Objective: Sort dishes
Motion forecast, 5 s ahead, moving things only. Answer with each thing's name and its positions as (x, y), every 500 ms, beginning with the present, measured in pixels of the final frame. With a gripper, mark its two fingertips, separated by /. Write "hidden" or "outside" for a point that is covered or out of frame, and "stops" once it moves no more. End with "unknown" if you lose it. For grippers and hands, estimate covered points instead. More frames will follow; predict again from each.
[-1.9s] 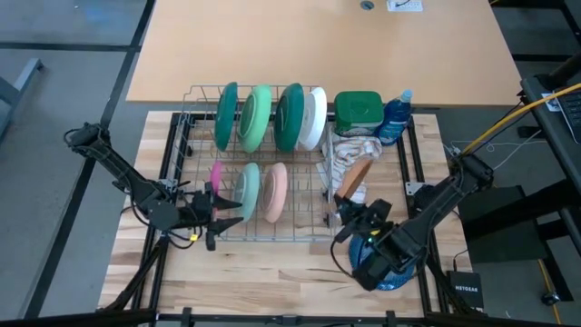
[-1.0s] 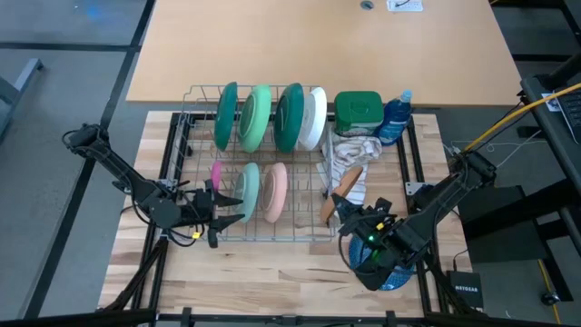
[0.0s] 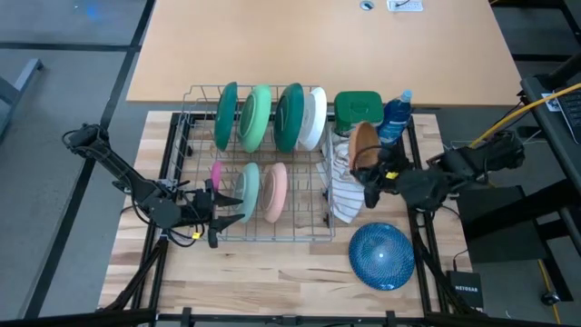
brown wooden plate: (364, 149) (355, 149) (329, 158) (300, 172) (305, 185) (300, 190) (299, 193) stops
robot's right gripper: (351, 171)/(352, 171) (346, 169)/(347, 168) (320, 186)/(320, 186) (302, 194)/(302, 193) (308, 202)/(308, 201) (301, 205)/(300, 205) (297, 205)/(297, 204) (296, 202)/(296, 202) (295, 201)/(296, 199) (295, 203)/(296, 201) (294, 208)/(296, 206)

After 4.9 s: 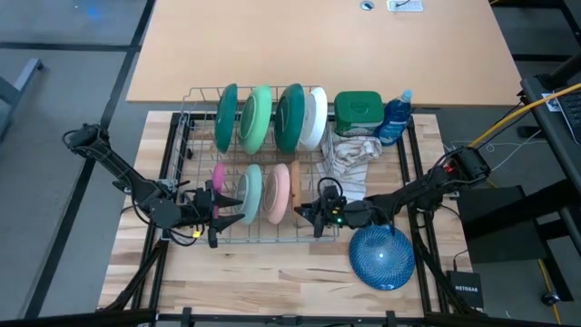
brown wooden plate: (295, 193) (296, 192) (296, 193) (297, 198) (299, 200) (300, 201) (307, 199) (314, 197) (318, 196) stops
wire dish rack: (255, 166) (255, 166) (255, 166) (256, 167) (257, 168) (259, 171) (261, 174) stops
robot's right gripper: (294, 208)/(296, 206) (294, 209)/(296, 207) (293, 221)/(295, 215) (297, 219)/(299, 213) (301, 224)/(304, 218) (304, 226)/(308, 220) (310, 226)/(314, 220) (318, 220)/(323, 213) (329, 221)/(335, 213) (339, 242)/(343, 232) (350, 259)/(352, 248)

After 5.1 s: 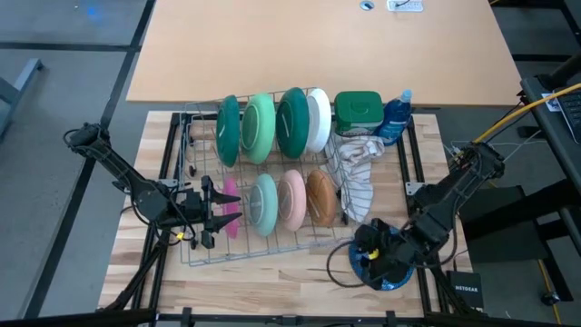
robot's right gripper: (353, 264)/(355, 253) (357, 270)/(359, 260) (349, 276)/(352, 266) (350, 276)/(352, 266) (350, 279)/(353, 269) (353, 295)/(356, 284) (351, 295)/(354, 284) (349, 292)/(352, 282) (348, 291)/(352, 281) (355, 285)/(360, 275) (358, 289)/(366, 282)

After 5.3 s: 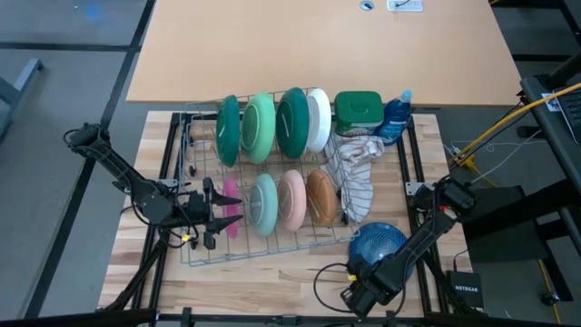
blue patterned plate with white underside: (381, 256) (380, 255) (382, 247) (383, 242) (383, 241) (383, 241) (383, 237) (383, 235) (382, 231) (381, 223) (380, 215)
robot's right gripper: (361, 291)/(369, 285) (360, 283)/(370, 279) (362, 272)/(372, 267) (366, 266)/(375, 262) (362, 262)/(372, 257) (359, 261)/(367, 256) (361, 257)/(370, 251) (361, 256)/(370, 250) (367, 254)/(375, 249) (372, 247)/(381, 242) (370, 240)/(378, 234)

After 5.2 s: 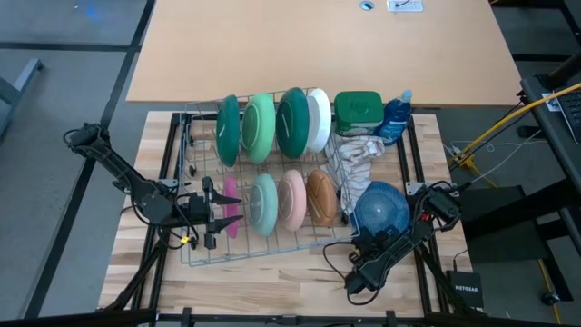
blue patterned plate with white underside: (379, 212) (379, 206) (379, 203) (380, 200) (380, 199) (379, 211) (378, 226) (378, 239) (379, 251) (380, 263) (382, 272)
robot's right gripper: (372, 239)/(380, 233) (373, 231)/(381, 226) (372, 227)/(379, 222) (373, 226)/(377, 223) (375, 223)/(376, 222) (373, 238)/(374, 237) (371, 254)/(371, 253) (372, 265)/(373, 264) (374, 273)/(374, 272) (372, 281)/(372, 280) (379, 286)/(380, 285)

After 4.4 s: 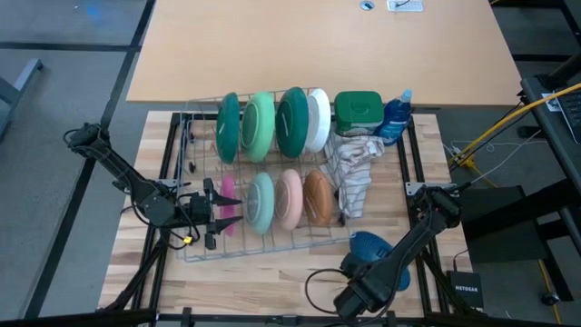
blue patterned plate with white underside: (379, 261) (382, 270) (389, 275) (398, 273) (377, 270) (357, 281) (325, 264) (296, 227) (266, 211) (257, 206) (249, 202)
robot's left gripper: (243, 203)/(244, 217) (243, 203)/(244, 217) (243, 203)/(244, 217) (243, 203)/(244, 217) (243, 203)/(244, 217) (243, 203)/(244, 216) (243, 203)/(244, 216) (243, 203)/(244, 216) (242, 200)/(243, 214) (229, 196)/(230, 212) (223, 200)/(223, 216)
robot's right gripper: (372, 279)/(373, 279) (376, 284)/(377, 283) (386, 286)/(387, 286) (396, 284)/(397, 283) (382, 278)/(382, 278) (364, 283)/(364, 283) (342, 273)/(342, 273) (314, 241)/(314, 241) (283, 221)/(283, 220) (261, 213)/(262, 212) (254, 205)/(255, 204)

